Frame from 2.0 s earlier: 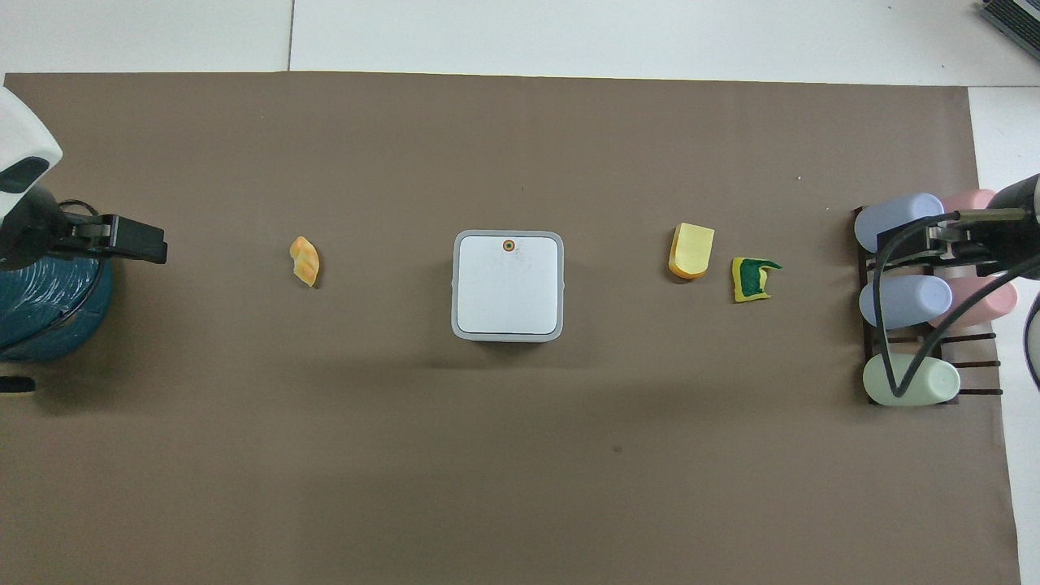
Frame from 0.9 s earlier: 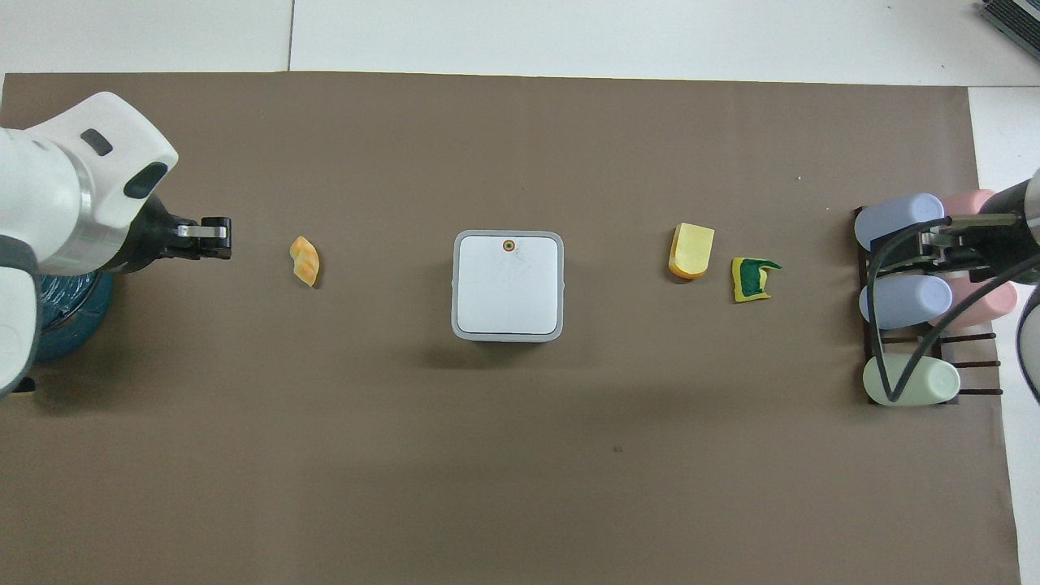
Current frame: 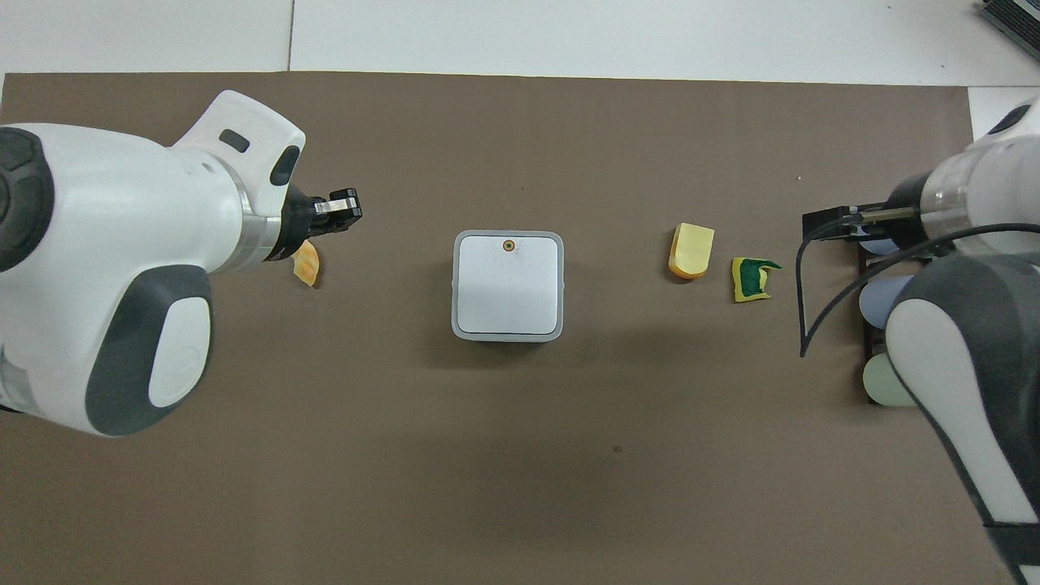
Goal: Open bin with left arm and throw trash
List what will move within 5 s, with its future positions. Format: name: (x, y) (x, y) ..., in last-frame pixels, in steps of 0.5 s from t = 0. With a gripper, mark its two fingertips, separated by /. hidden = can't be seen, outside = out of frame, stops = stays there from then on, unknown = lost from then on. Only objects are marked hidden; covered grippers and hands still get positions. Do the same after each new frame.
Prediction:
white bin lid: (509, 286) (509, 286) (509, 286) (509, 286) (509, 286) (509, 286) (507, 318) stops
yellow bread chunk: (691, 250) (691, 250) (691, 250) (691, 250) (695, 235) (709, 226) (702, 229) (569, 243) (523, 280) (511, 288) (496, 288)
robot's left gripper: (421, 207)/(420, 207) (470, 207)/(470, 207) (495, 218)/(494, 219) (502, 228)/(501, 229) (504, 229)/(503, 229) (483, 213)/(482, 214) (405, 186)/(401, 189) (331, 190)/(306, 201) (302, 209)/(266, 220) (311, 241)/(285, 248) (308, 250)/(305, 250)
robot's right gripper: (788, 218)/(724, 226) (742, 235)/(685, 243) (722, 243)/(668, 251) (694, 249)/(676, 253) (694, 237)/(689, 237) (709, 228)/(703, 227) (634, 230)/(629, 227) (546, 251)/(540, 248) (523, 273)/(514, 270) (536, 280)/(496, 263) (527, 290)/(470, 267)

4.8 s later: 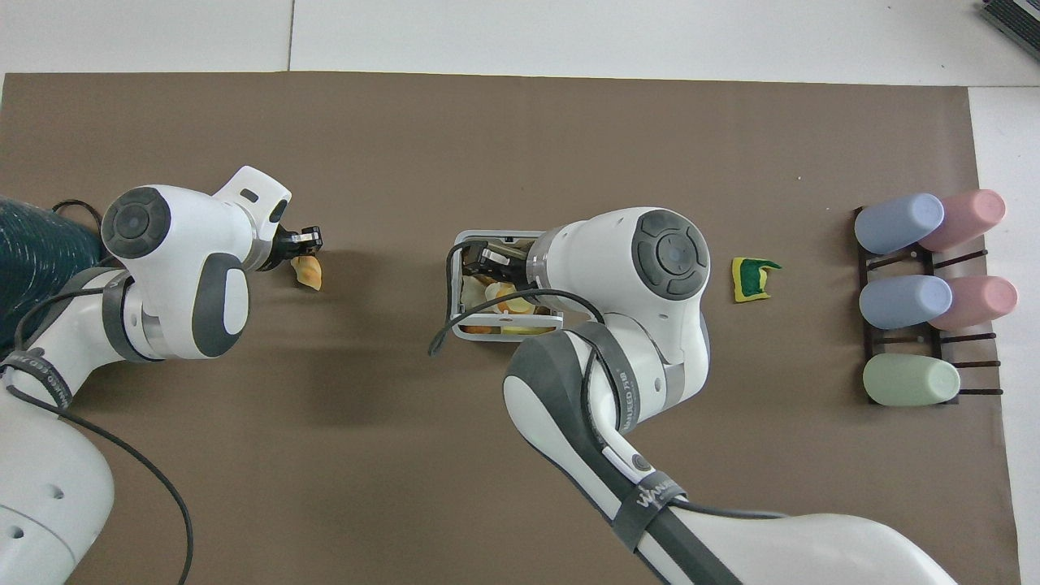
yellow bread chunk: (502, 288) (484, 288) stops
small orange food scrap: (307, 268) (309, 253) (310, 228) (434, 231) (485, 245) (504, 255) stops
green and yellow sponge: (752, 280) (752, 280) hidden (752, 280) (752, 280) (755, 277) (760, 273) (727, 269) (596, 257) (532, 269) (506, 276)
robot's left gripper: (309, 247)/(296, 250) (303, 222)/(300, 223) (332, 192)/(330, 192) (437, 201)/(434, 203) (492, 204)/(442, 222) (420, 175)/(367, 199) (227, 195)/(165, 204) (142, 217)/(56, 219) (125, 226)/(33, 225) (144, 224)/(56, 223) (154, 230)/(68, 230)
robot's right gripper: (525, 287)/(480, 269) (545, 267)/(487, 243) (712, 211)/(651, 202) (766, 246)/(712, 255) (779, 264)/(727, 278) (783, 274)/(735, 288) (760, 280)/(750, 282) (687, 263)/(684, 263) (542, 266)/(539, 265) (510, 282)/(505, 280) (525, 289)/(475, 272)

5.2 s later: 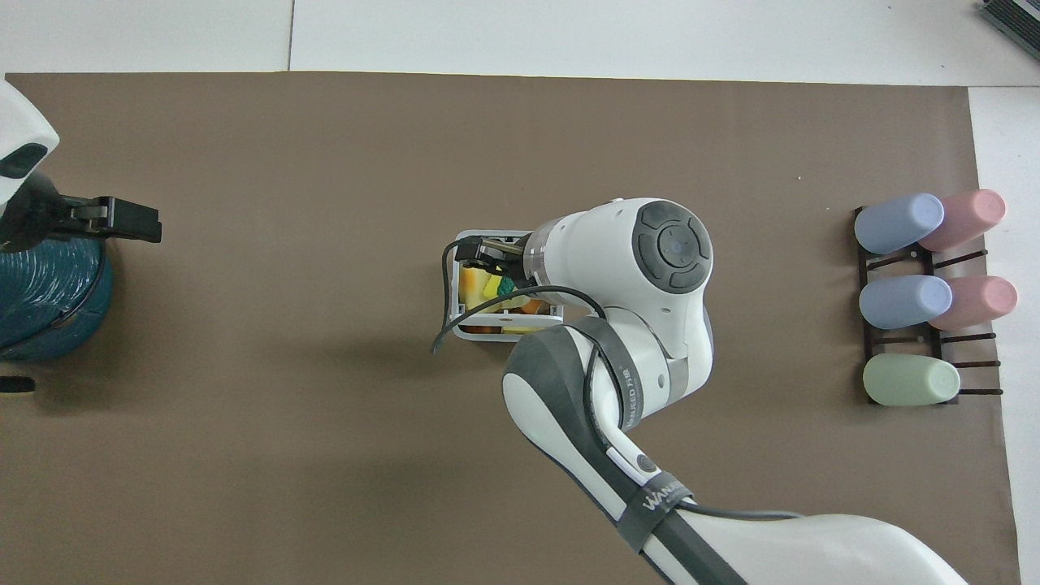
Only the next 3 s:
robot's right gripper: (531, 280)/(472, 260) (673, 208)/(604, 194) (848, 222)/(770, 217) (977, 268)/(887, 258) (993, 294)/(901, 283) (995, 301)/(903, 293) (1015, 301)/(919, 294)

